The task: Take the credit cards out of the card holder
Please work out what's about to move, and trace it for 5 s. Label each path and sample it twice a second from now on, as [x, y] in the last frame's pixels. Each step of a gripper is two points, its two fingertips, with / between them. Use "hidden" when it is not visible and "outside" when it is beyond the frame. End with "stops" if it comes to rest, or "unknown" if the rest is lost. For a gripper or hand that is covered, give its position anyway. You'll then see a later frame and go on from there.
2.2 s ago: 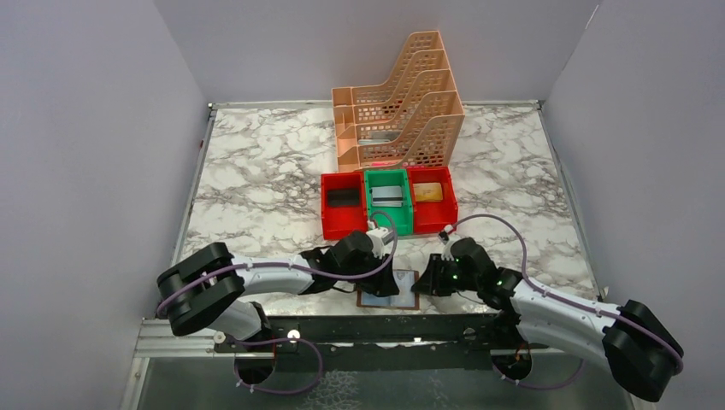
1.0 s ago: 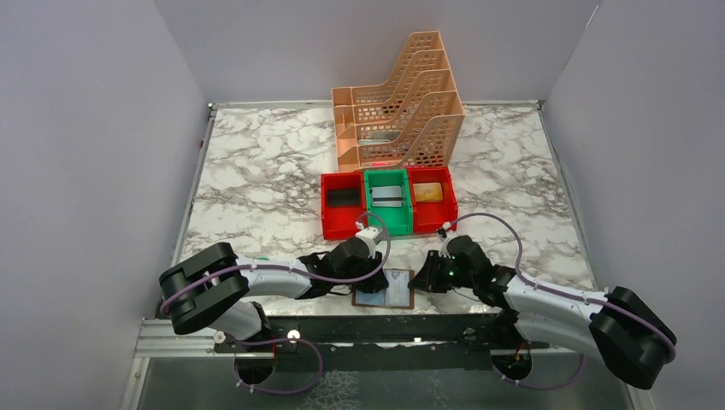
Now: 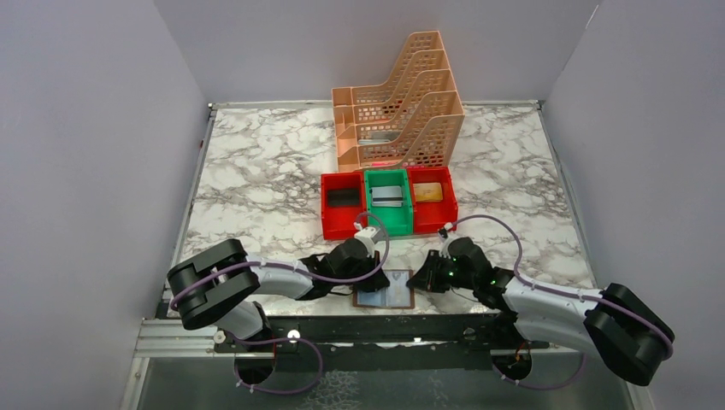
silver credit card: [398, 289] [395, 288] [393, 288] [390, 288] [388, 288] [387, 288] stops
robot's left gripper: [390, 283]/[390, 283] [388, 285]/[388, 285] [382, 284]/[386, 286] [383, 283]/[386, 284] [382, 282]/[382, 282] [376, 282]/[376, 282] [375, 282]/[375, 282] [375, 282]/[375, 282] stops
robot's right gripper: [408, 283]/[410, 283] [407, 284]/[413, 285] [402, 286]/[404, 287] [401, 288]/[401, 288] [400, 287]/[400, 288] [404, 287]/[404, 287] [394, 284]/[397, 284] [392, 290]/[395, 290] [383, 288]/[386, 287] stops

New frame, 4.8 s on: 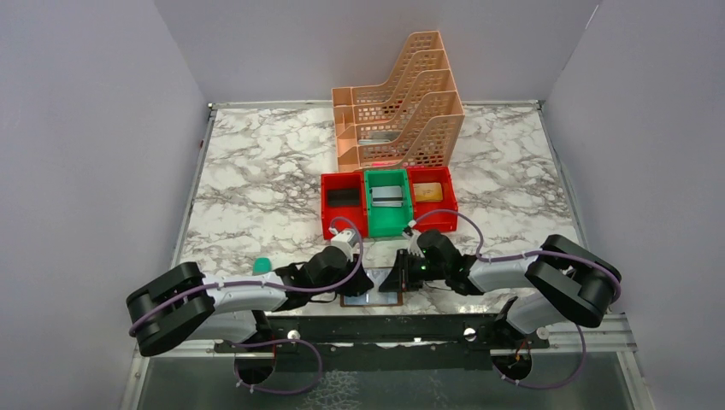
silver credit card: [382, 287] [381, 287] [381, 287] [379, 287] [378, 286] [378, 286] [375, 283] [371, 280] [369, 278] [368, 277] [364, 273]

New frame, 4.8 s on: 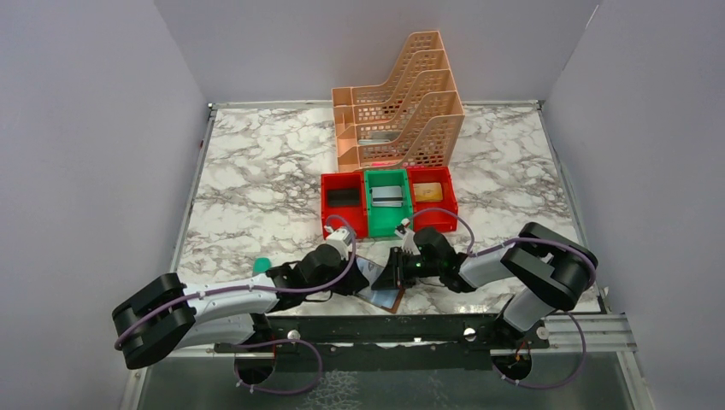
silver credit card: [367, 276] [360, 269] [365, 264] [374, 265] [383, 259] [391, 252] [400, 243] [394, 215] [385, 198] hidden hidden
robot's left gripper: [366, 281]/[368, 281] [362, 274]/[362, 274] [360, 265]/[360, 265] [370, 268]/[370, 268] [379, 270]/[379, 270] [379, 269]/[380, 270] [351, 248]/[375, 254] [312, 229]/[345, 232] [300, 234]/[333, 239] stops
robot's right gripper: [373, 287]/[376, 288] [379, 284]/[383, 284] [387, 270]/[399, 269] [394, 275]/[403, 273] [385, 273]/[388, 271] [383, 270]/[383, 270] [401, 247]/[401, 247] [399, 212]/[399, 212] [395, 196]/[395, 196] [392, 193]/[393, 192] [388, 195]/[390, 191]

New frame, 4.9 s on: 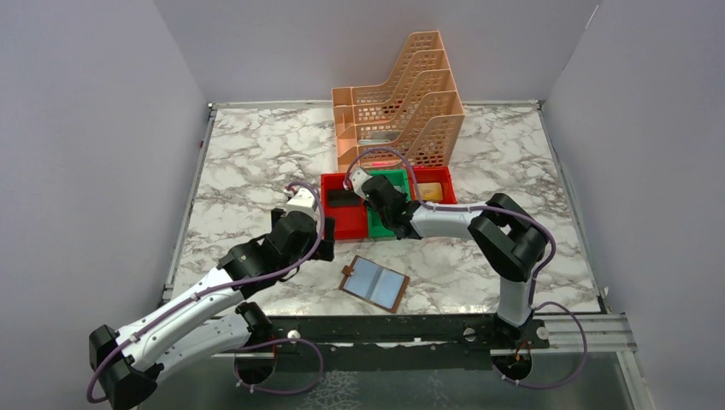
robot's left gripper: [299, 233]/[332, 239] [300, 234]/[333, 241] [300, 234]/[333, 241] [300, 234]/[334, 241] [301, 234]/[334, 241] [301, 235]/[334, 242] [301, 235]/[334, 242] [302, 235]/[335, 243] [335, 260]/[359, 267] [348, 268]/[363, 273] [362, 282]/[367, 284]
robot's right gripper: [389, 194]/[391, 191] [390, 195]/[393, 190] [390, 194]/[390, 194] [389, 196]/[389, 196] [391, 195]/[391, 195] [391, 198]/[392, 194] [392, 197]/[396, 188] [392, 216]/[402, 210] [397, 285]/[402, 285] [395, 290]/[401, 291] [384, 280]/[385, 280]

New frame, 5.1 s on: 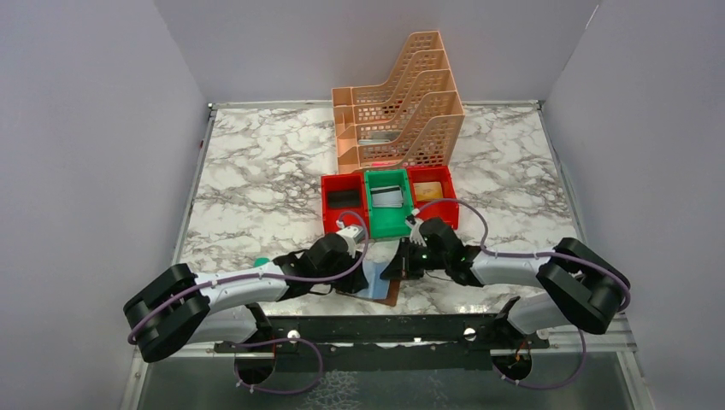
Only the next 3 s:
robot's left gripper: [363, 282]/[368, 284] [350, 272]/[367, 278] [345, 271]/[364, 278] [352, 277]/[361, 280] [357, 278]/[363, 280] [346, 262]/[366, 269] [306, 204]/[340, 206]
robot's right gripper: [381, 277]/[382, 277] [385, 269]/[385, 269] [384, 274]/[388, 272] [386, 273]/[386, 273] [370, 278]/[370, 278] [386, 249]/[399, 250] [422, 196]/[451, 194]

